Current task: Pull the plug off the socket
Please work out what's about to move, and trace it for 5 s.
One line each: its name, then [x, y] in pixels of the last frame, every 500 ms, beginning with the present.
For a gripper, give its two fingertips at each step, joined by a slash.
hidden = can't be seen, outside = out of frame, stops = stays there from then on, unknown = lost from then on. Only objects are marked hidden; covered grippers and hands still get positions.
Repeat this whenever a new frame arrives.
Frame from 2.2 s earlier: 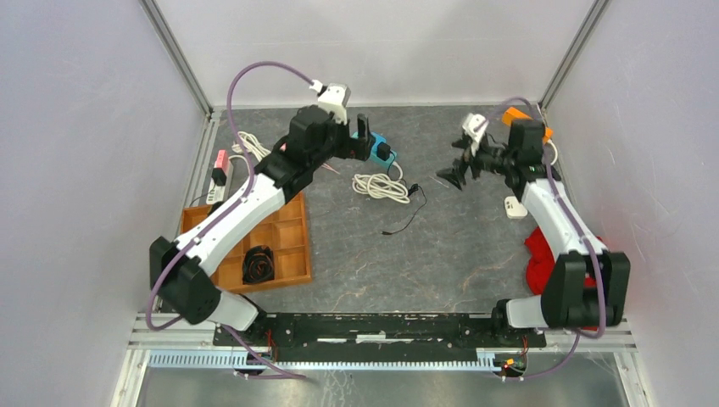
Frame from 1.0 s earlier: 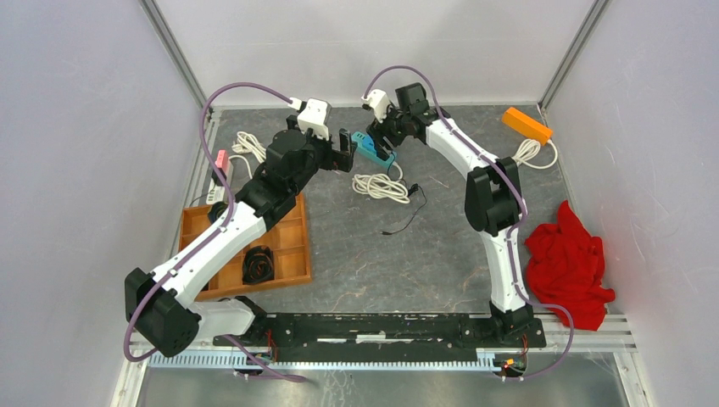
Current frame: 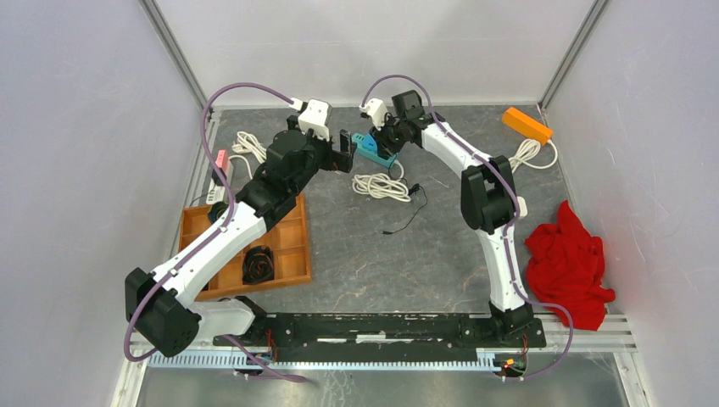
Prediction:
black plug adapter with thin cable: [383, 150] [404, 129] [426, 130] [462, 103] [489, 85] [492, 97] [496, 108] [511, 128] [524, 150] [515, 176] [510, 187]
robot's right gripper: [381, 149]/[384, 144] [400, 120]/[405, 113] [419, 123]/[424, 116] [462, 89]/[469, 81] [488, 70]/[495, 63] [506, 78]/[513, 74] [500, 100]/[506, 95] [500, 93]/[507, 86] [523, 145]/[529, 140] [505, 188]/[509, 184] [504, 190]/[525, 175]

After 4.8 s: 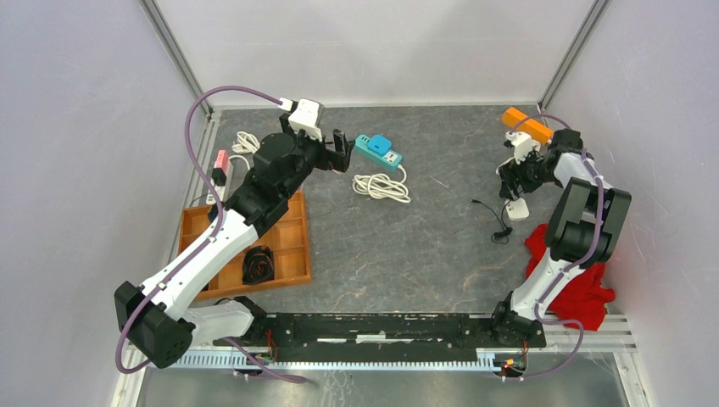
teal power strip: [379, 152] [379, 152] [379, 152] [379, 152] [379, 152] [379, 152] [379, 152] [379, 152] [389, 169] [397, 186] [396, 200]
blue square plug: [380, 144] [380, 144] [380, 144] [380, 144] [380, 144] hidden hidden [380, 144] hidden hidden [402, 193]
coiled white cord of teal strip: [381, 188] [381, 188] [381, 188] [381, 188] [381, 188] [381, 188] [381, 188] [381, 188] [381, 209] [381, 231] [373, 244]
robot's left gripper: [320, 129]/[353, 139] [320, 129]/[353, 139] [319, 129]/[352, 139] [333, 139]/[364, 149] [374, 162]/[400, 164] [402, 171]/[424, 173] [404, 172]/[421, 173] [404, 178]/[412, 179] [407, 186]/[408, 186] [406, 228]/[407, 228] [394, 245]/[398, 248]
robot's right gripper: [501, 194]/[519, 181] [506, 162]/[531, 145] [457, 182]/[476, 160] [446, 199]/[460, 181] stops

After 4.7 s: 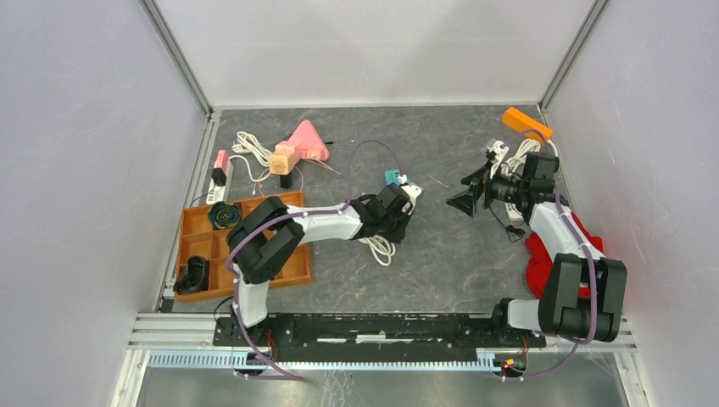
blue square plug: [402, 187] [402, 198] [402, 201] [402, 202] [402, 203] [401, 202] [399, 201] [398, 200] [397, 200] hidden hidden
coiled white cord of teal strip: [376, 241] [369, 248] [367, 247] [366, 245] [367, 242] [367, 243] [366, 244] [365, 245] [363, 244] [362, 245] [357, 245]
robot's left gripper: [402, 236]/[403, 237] [390, 245]/[404, 253] [378, 217]/[404, 229] [372, 213]/[397, 219] [380, 212]/[399, 217] [383, 213]/[398, 217] [379, 216]/[398, 221] [380, 206]/[402, 212] [388, 187]/[414, 191] [386, 194]/[398, 196] [386, 196]/[391, 197]
robot's right gripper: [448, 199]/[461, 181] [433, 207]/[444, 198] [412, 196]/[421, 198] [402, 196]/[413, 200] [402, 194]/[409, 198] [399, 189]/[403, 193] [395, 188]/[397, 191] [422, 179]/[423, 182] [422, 190]/[427, 193] [425, 190]/[430, 193] [416, 196]/[418, 196]

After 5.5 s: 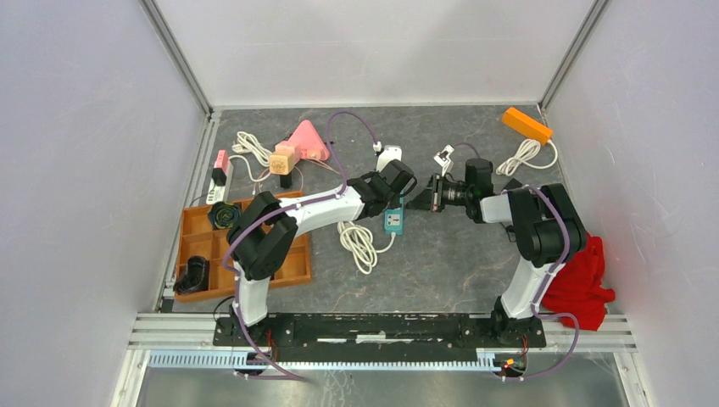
blue square plug: hidden [395, 199] [393, 198] [381, 207] [374, 226] [372, 236] [383, 243] [385, 245] stops
robot's left gripper: [387, 197]/[392, 197] [390, 198]/[395, 199] [392, 188]/[397, 189] [379, 205]/[384, 206] [371, 225]/[374, 227] [371, 232]/[373, 236] [383, 240]/[385, 244] [389, 241]/[391, 246] [390, 244]/[392, 249] [390, 244]/[393, 252] [384, 228]/[394, 253]
robot's right gripper: [406, 206]/[406, 206] [401, 212]/[401, 212] [401, 209]/[401, 209] [403, 206]/[403, 206] [416, 185]/[416, 183] [418, 234]/[417, 211] [409, 255]/[402, 228] [402, 263]/[394, 240] [399, 262]/[393, 245] [395, 253]/[395, 250] [396, 251]/[395, 248]

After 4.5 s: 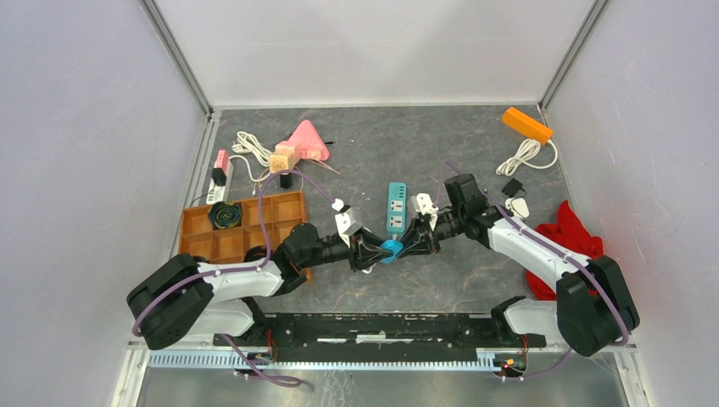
blue square plug: [391, 250] [390, 246] [422, 222] [457, 195] [489, 174] [511, 183] [506, 183] [503, 185] [489, 188] stops
robot's left gripper: [390, 243]/[393, 252] [384, 227]/[394, 253] [355, 213]/[373, 232] [348, 225]/[367, 240] [347, 228]/[366, 243] [347, 235]/[367, 249] [345, 232]/[366, 244] [346, 227]/[368, 238] [349, 233]/[368, 240] [356, 223]/[378, 225] [377, 197]/[406, 197]
robot's right gripper: [395, 253]/[394, 250] [396, 251]/[395, 247] [408, 235]/[408, 231] [444, 196]/[446, 193] [495, 181]/[499, 180] [510, 190]/[514, 191] [506, 190]/[509, 190] [504, 192]/[507, 192] [508, 185]/[526, 185] [484, 186]/[498, 173] [479, 189]/[492, 172]

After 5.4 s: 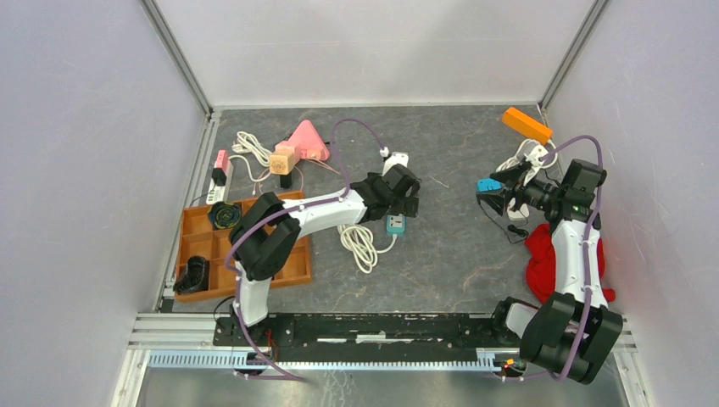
teal power strip: [397, 208] [397, 209] [397, 209] [397, 209] [398, 211] [401, 213] [414, 207] [419, 208] stops
robot's left gripper: [383, 203]/[412, 207] [382, 208]/[411, 213] [382, 213]/[409, 220] [387, 210]/[412, 218] [387, 213]/[404, 218] [388, 218]/[404, 224] [401, 213]/[415, 223] [404, 214]/[418, 224] [401, 215]/[415, 225] [403, 213]/[417, 223] [409, 214]/[423, 225]
robot's right gripper: [478, 192]/[490, 175] [475, 196]/[486, 180] [470, 200]/[480, 184] [466, 205]/[475, 189] [466, 206]/[475, 190] [460, 210]/[467, 194] [449, 217]/[449, 203] [451, 216]/[452, 198] [442, 200]/[454, 188] [431, 198]/[438, 197] [428, 199]/[430, 200]

